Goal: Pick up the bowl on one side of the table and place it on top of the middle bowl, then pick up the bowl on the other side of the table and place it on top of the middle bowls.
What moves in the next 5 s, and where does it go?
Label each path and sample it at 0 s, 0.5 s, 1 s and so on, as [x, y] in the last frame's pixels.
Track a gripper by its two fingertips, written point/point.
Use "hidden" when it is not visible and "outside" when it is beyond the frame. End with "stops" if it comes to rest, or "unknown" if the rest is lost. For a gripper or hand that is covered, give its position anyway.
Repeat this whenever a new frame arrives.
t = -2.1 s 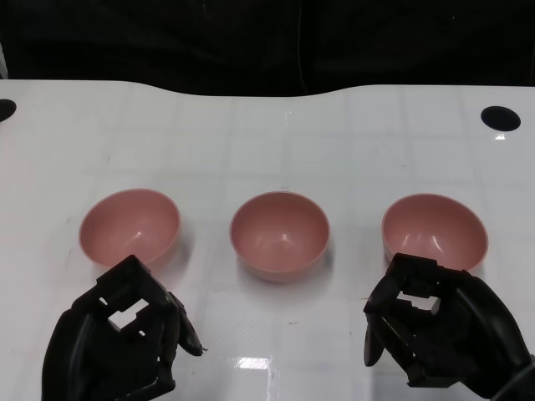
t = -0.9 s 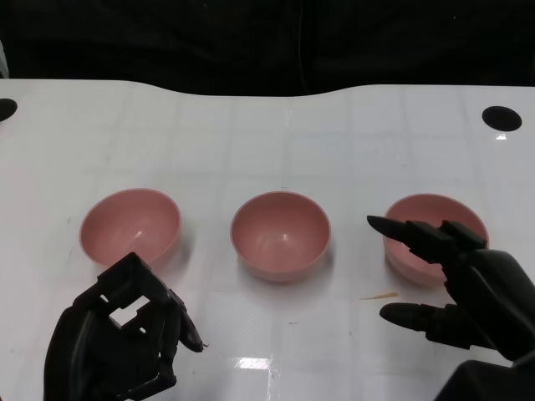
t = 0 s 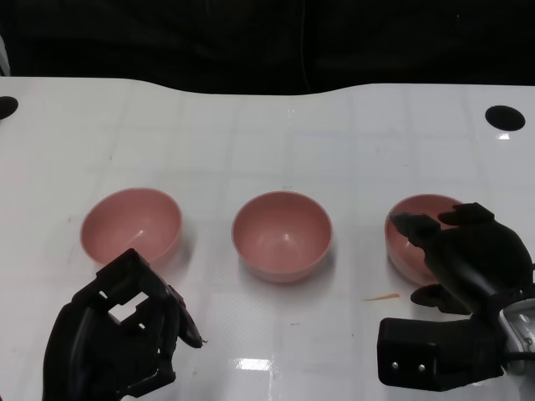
pink bowl: [435, 239] [433, 238] [424, 226] [386, 183] [330, 158] [295, 195] [286, 223] [276, 226] stops
left gripper: [176, 302]/[181, 300] [177, 300]/[181, 299] [178, 299]/[183, 297] [179, 298]/[183, 296] [182, 297]/[186, 296] [189, 299]/[193, 297] [194, 298]/[198, 298] [197, 298]/[201, 298] [195, 298]/[199, 298] [194, 297]/[197, 296] [186, 296]/[189, 294]
right gripper: [410, 297]/[390, 217] [412, 297]/[397, 235] [399, 277]/[390, 236] [365, 231]/[361, 194] [317, 213]/[314, 176] [291, 248]/[281, 210] [285, 284]/[267, 241] [279, 282]/[248, 232] [290, 272]/[260, 201] [327, 304]/[303, 222] [361, 318]/[338, 284]

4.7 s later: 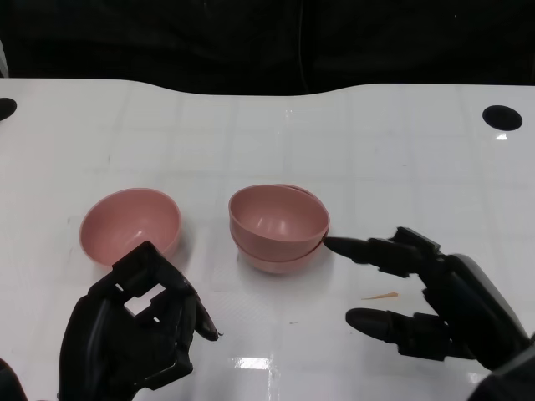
pink bowl: [130, 233] [130, 233] [130, 233] [130, 233] [130, 233] [115, 231] [123, 222] [174, 194] [210, 162] [251, 150] [276, 187]
left gripper: [193, 297]/[196, 296] [181, 296]/[184, 293] [170, 277]/[176, 249] [157, 284]/[158, 205] [130, 297]/[138, 212] [126, 302]/[143, 243] [141, 277]/[153, 239] [156, 233]/[163, 213] [168, 193]/[180, 181] [197, 173]/[210, 164] [226, 206]/[239, 198]
right gripper: [345, 317]/[324, 241] [372, 318]/[348, 312] [390, 325]/[372, 335] [388, 324]/[370, 334] [387, 322]/[370, 333] [386, 324]/[369, 333] [386, 324]/[369, 333] [386, 324]/[368, 333] [384, 323]/[366, 332] stops

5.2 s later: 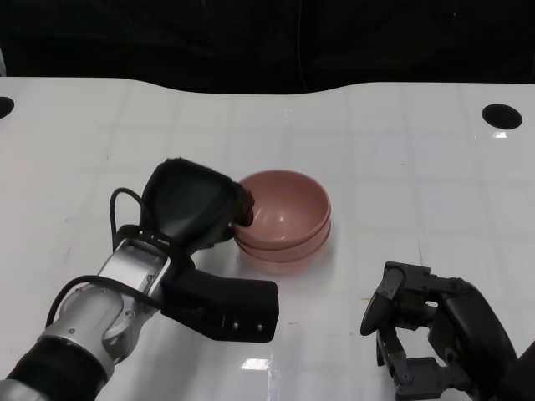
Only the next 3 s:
left gripper: [234, 230]/[247, 222] [235, 246]/[261, 210] [245, 247]/[271, 147] [219, 260]/[235, 145] [187, 271]/[200, 197] [155, 283]/[164, 249] [130, 292]/[135, 291]
right gripper: [380, 325]/[362, 334] [380, 326]/[362, 335] [381, 326]/[362, 335] [383, 325]/[364, 334] [385, 324]/[367, 333] [388, 323]/[370, 332] [390, 322]/[373, 332]

